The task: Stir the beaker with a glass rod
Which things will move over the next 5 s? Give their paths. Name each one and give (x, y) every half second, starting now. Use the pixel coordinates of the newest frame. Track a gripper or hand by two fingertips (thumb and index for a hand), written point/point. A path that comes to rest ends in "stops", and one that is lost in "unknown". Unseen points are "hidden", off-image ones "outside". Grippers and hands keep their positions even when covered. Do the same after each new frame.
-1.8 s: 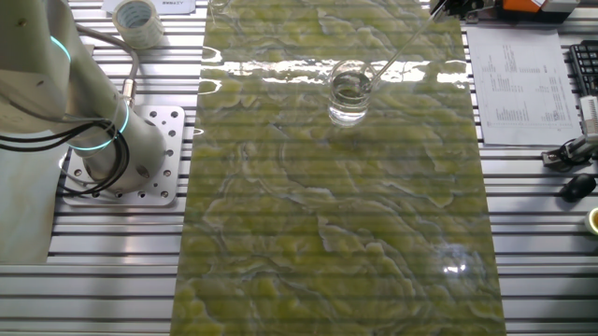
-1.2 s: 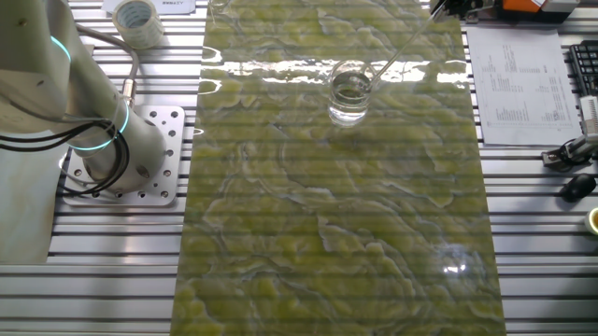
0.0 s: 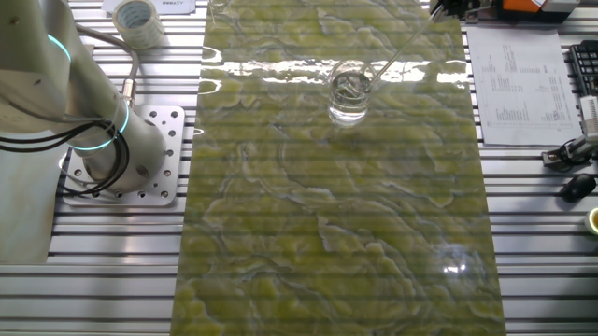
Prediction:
clear glass stirring rod: (400, 51) (392, 49) (385, 47) (380, 46) (377, 46) (377, 47) (377, 47) (377, 47) (377, 47) (369, 46) (363, 48)
gripper: (433, 16)/(434, 19) (428, 7)/(430, 10) (418, 3)/(420, 6) outside/(409, 2) outside/(402, 3) (397, 2)/(399, 5) (396, 3)/(398, 5) (397, 3)/(399, 5) (398, 2)/(400, 5) (385, 1)/(387, 4) (377, 5)/(379, 8)

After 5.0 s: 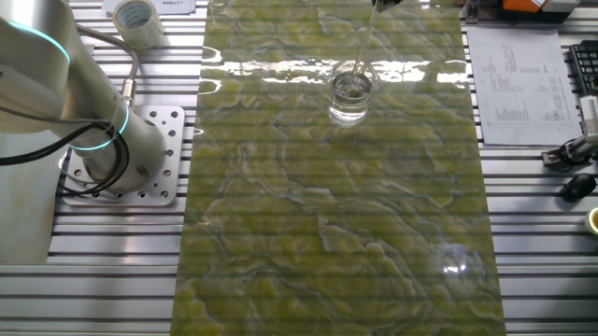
gripper: (377, 5)/(379, 8) (381, 3)/(383, 6) (381, 6)/(384, 8) (384, 5)/(386, 7) outside/(389, 1) outside outside outside/(391, 1) stops

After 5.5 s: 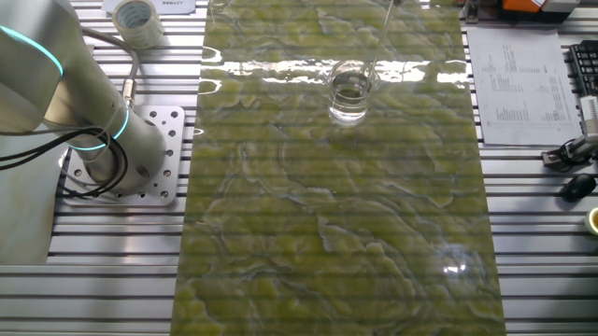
human hand: outside outside outside outside outside outside (352, 0)/(353, 1) (362, 4)/(360, 10) (369, 7)/(365, 17) stops
gripper: outside/(396, 2) (395, 3)/(398, 6) (402, 15)/(404, 18) (403, 14)/(405, 17) (400, 14)/(403, 17) (402, 14)/(405, 17) (403, 13)/(405, 16) (402, 13)/(404, 16) (402, 14)/(405, 17) (402, 13)/(405, 15) (403, 6)/(405, 9)

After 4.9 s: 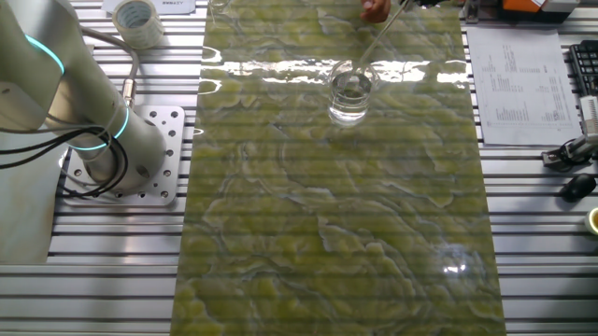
human hand: (367, 6)/(363, 16) (367, 6)/(363, 16) (366, 6)/(362, 16) (366, 6)/(361, 16) (365, 6)/(361, 16) (365, 7)/(361, 16) (362, 7)/(357, 17) (356, 9)/(352, 20) (356, 11)/(353, 20) stops

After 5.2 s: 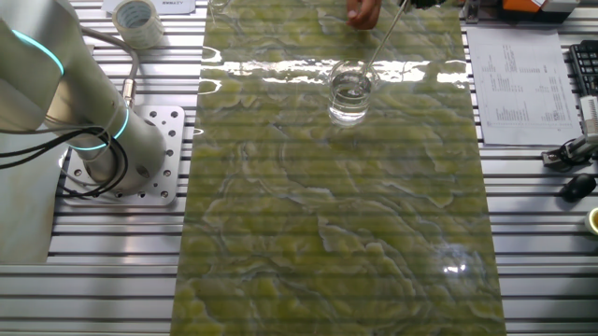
human hand: (352, 15)/(350, 23) (340, 18)/(342, 23) outside outside (288, 0)/(290, 2) stops

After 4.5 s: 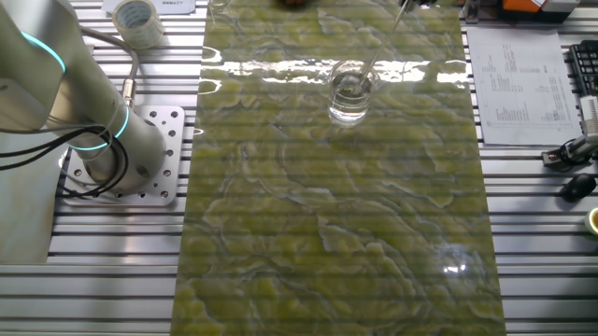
human hand: (288, 0)/(290, 2) (288, 0)/(290, 2) (288, 0)/(290, 2) (288, 0)/(290, 2) (288, 0)/(290, 2) (288, 0)/(290, 2) outside (381, 21)/(384, 50) (380, 36)/(384, 70) (376, 42)/(380, 79) (377, 43)/(378, 79)

